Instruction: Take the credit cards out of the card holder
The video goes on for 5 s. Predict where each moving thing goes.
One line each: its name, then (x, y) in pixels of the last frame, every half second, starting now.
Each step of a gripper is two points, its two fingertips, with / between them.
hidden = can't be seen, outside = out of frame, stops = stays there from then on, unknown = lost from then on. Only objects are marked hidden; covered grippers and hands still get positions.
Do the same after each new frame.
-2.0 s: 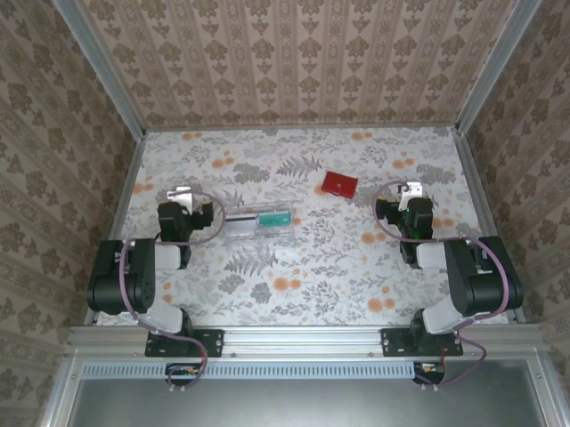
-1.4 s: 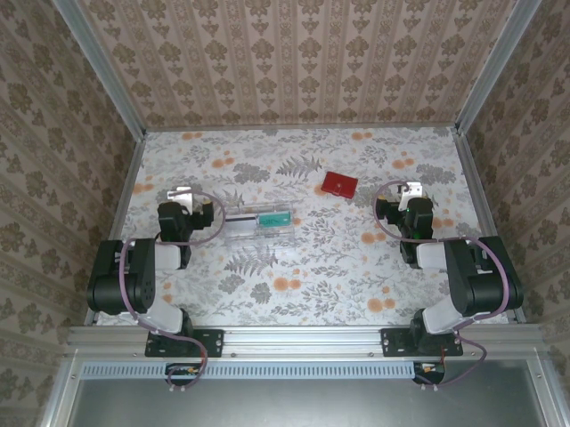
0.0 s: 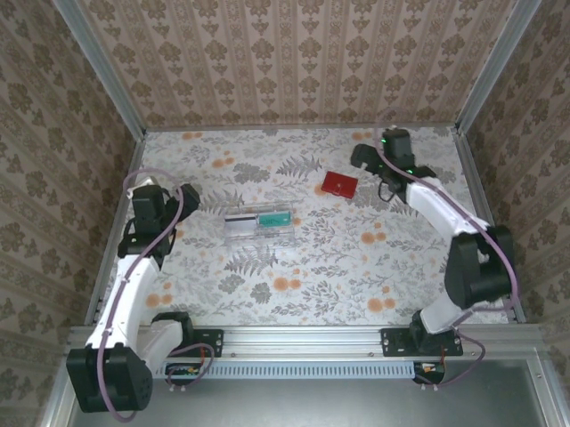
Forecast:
red card holder: (339, 185) (335, 197) (330, 208) (326, 220) (324, 233) (326, 252) (330, 269) hidden hidden (324, 247) (324, 247)
robot's left gripper: (161, 211)/(187, 192) (170, 213)/(198, 198) (173, 214)/(201, 199) (174, 213)/(202, 199) (174, 216)/(203, 202) (170, 217)/(199, 203) (172, 217)/(201, 203) (173, 217)/(203, 203) (176, 218)/(206, 204) (188, 218)/(218, 207) (211, 219)/(242, 215)
robot's right gripper: (360, 154)/(388, 165) (320, 165)/(348, 169) (314, 178)/(339, 178) (304, 224)/(328, 220) (305, 218)/(323, 215) (307, 227)/(316, 225) (313, 250)/(324, 247) (314, 290)/(323, 287) (340, 265)/(353, 265) (324, 241)/(339, 242) (322, 240)/(337, 238)

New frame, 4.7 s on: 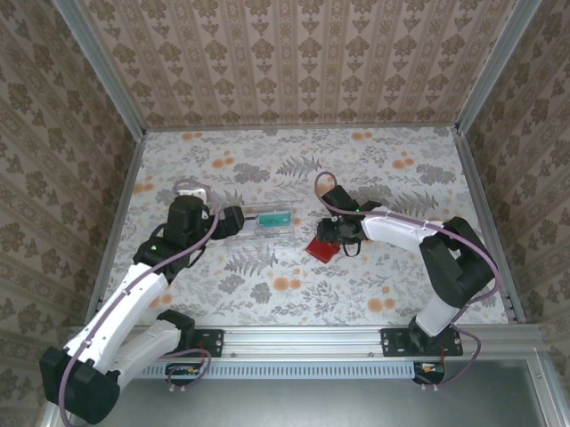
red card holder: (324, 247) (324, 247) (324, 246) (324, 246) (324, 256) (324, 267) (323, 278) (326, 277) (329, 276) (325, 277) (312, 280)
robot's left gripper: (206, 218)/(236, 212) (210, 218)/(241, 214) (209, 218)/(241, 214) (209, 218)/(240, 214) (214, 216)/(243, 213) (270, 240)/(270, 240) (297, 266)/(297, 266) (317, 267)/(317, 267) (319, 269)/(319, 269) (298, 257)/(308, 254) (258, 248)/(281, 242)
robot's right gripper: (323, 236)/(338, 237) (327, 245)/(339, 242) (326, 238)/(337, 235) (328, 239)/(335, 237) (337, 241)/(337, 241) (333, 263)/(334, 262) (329, 273)/(330, 273) (327, 272)/(328, 272) (341, 268)/(341, 268) (346, 262)/(346, 262) (320, 255)/(321, 255)

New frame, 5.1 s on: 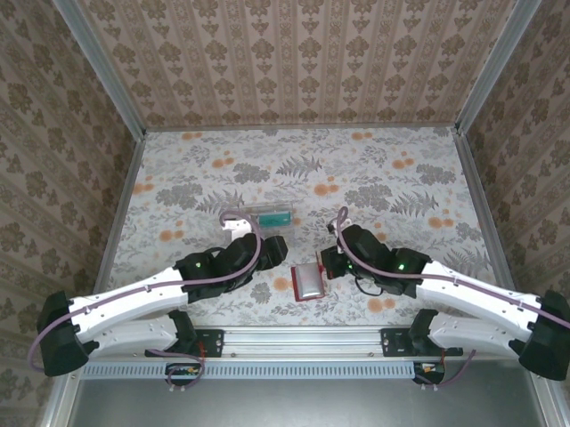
red card holder: (310, 280) (322, 277) (321, 277) (318, 280) (313, 281) (311, 281) (315, 280) (317, 280) (311, 282) stops
white card with dark stripe: (308, 280) (315, 278) (316, 278) (309, 282) (302, 283) (299, 283) (304, 282) (306, 282) (300, 283) (295, 284) (295, 284)
robot's left gripper: (257, 248)/(280, 242) (265, 251)/(289, 248) (274, 254)/(296, 252) (284, 256)/(301, 255) (283, 265)/(298, 264) (293, 273)/(306, 272) (311, 269)/(321, 268) (310, 270)/(321, 269) (281, 276)/(294, 274) (281, 275)/(293, 274) (286, 276)/(297, 275)
robot's right gripper: (323, 254)/(324, 254) (353, 261)/(368, 260) (342, 258)/(360, 254) (345, 267)/(350, 265) (341, 273)/(345, 273) (339, 274)/(343, 273) (344, 271)/(350, 271) (342, 270)/(354, 270) (340, 279)/(341, 279) stops

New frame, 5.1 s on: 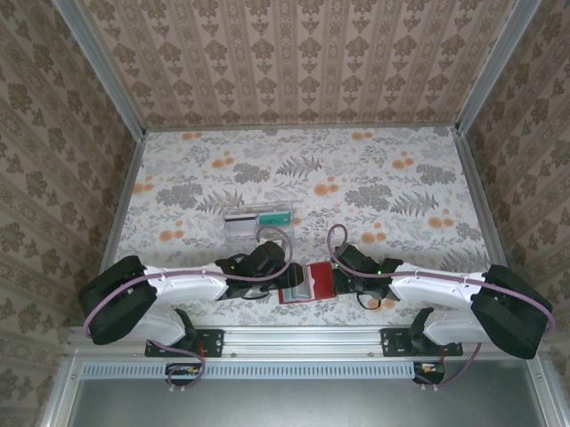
red card holder: (307, 283) (307, 283) (322, 279) (322, 279) (322, 279) (321, 280) (317, 281) (313, 283) stops
white card with dark stripe: (295, 284) (295, 284) (309, 282) (309, 282) (309, 282) (308, 282) (305, 284) (302, 285) stops
robot's left gripper: (287, 276)/(300, 275) (303, 272)/(319, 271) (315, 270)/(330, 271) (327, 270)/(339, 270) (314, 268)/(324, 268) (306, 274)/(313, 273) (303, 275)/(310, 274) (307, 274)/(314, 273) (304, 275)/(310, 275) (299, 280)/(302, 279) (299, 278)/(302, 278)
robot's right gripper: (336, 280)/(337, 280) (336, 279)/(338, 279) (352, 267)/(356, 268) (353, 265)/(359, 266) (347, 264)/(352, 264) (335, 269)/(338, 268) (341, 276)/(343, 276) (337, 277)/(338, 277) (335, 277)/(337, 277) (331, 275)/(333, 274) (331, 272)/(334, 271)

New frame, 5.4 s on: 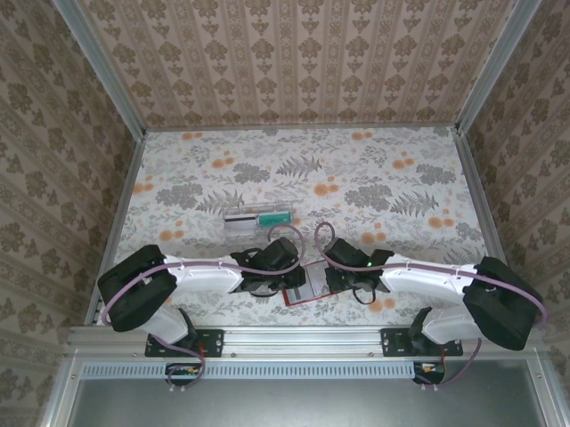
white card with dark stripe: (299, 286) (299, 286) (299, 286) (300, 285) (301, 284) (300, 284) (300, 284) (297, 284) (286, 283) (273, 276) (262, 258)
robot's left gripper: (299, 278)/(302, 278) (299, 278)/(302, 278) (292, 278)/(298, 276) (300, 277)/(306, 275) (303, 278)/(309, 276) (304, 278)/(310, 277) (306, 279)/(309, 278) (305, 279)/(305, 279) (295, 279)/(295, 279) (278, 278)/(278, 278) (257, 257)/(257, 257)
robot's right gripper: (332, 279)/(334, 279) (326, 280)/(328, 280) (326, 280)/(328, 280) (326, 280)/(328, 280) (326, 280)/(328, 280) (326, 280)/(328, 280) (326, 280)/(328, 280) (326, 280)/(328, 280) (326, 280)/(328, 280) (326, 280)/(328, 280) (324, 265)/(335, 262)

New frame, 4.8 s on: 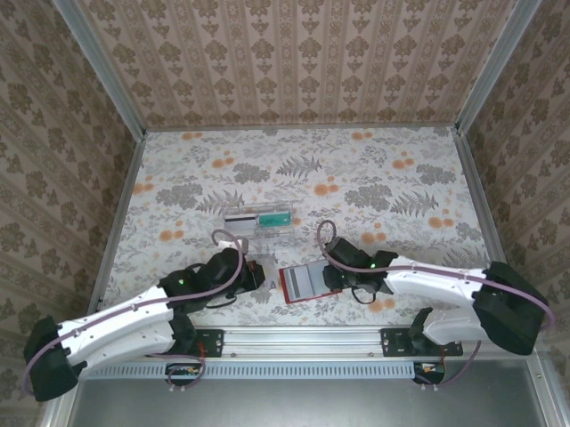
white card with dark stripe: (265, 272) (258, 245) hidden hidden hidden hidden hidden hidden hidden hidden hidden
robot's left gripper: (263, 272)/(263, 272) (255, 237)/(255, 238) (248, 224)/(249, 224) (236, 225)/(236, 225) (243, 226)/(243, 227) (242, 221)/(242, 221) (242, 224)/(242, 224) (242, 220)/(243, 226) (238, 213)/(240, 223) (235, 206)/(238, 217) (228, 191)/(243, 210)
robot's right gripper: (328, 277)/(333, 276) (324, 252)/(353, 245) (338, 253)/(366, 245) (339, 250)/(369, 241) (340, 250)/(370, 242) (341, 250)/(370, 242) (341, 250)/(370, 242) (341, 250)/(370, 242) (341, 249)/(370, 242) (341, 250)/(370, 242) (340, 253)/(360, 246)

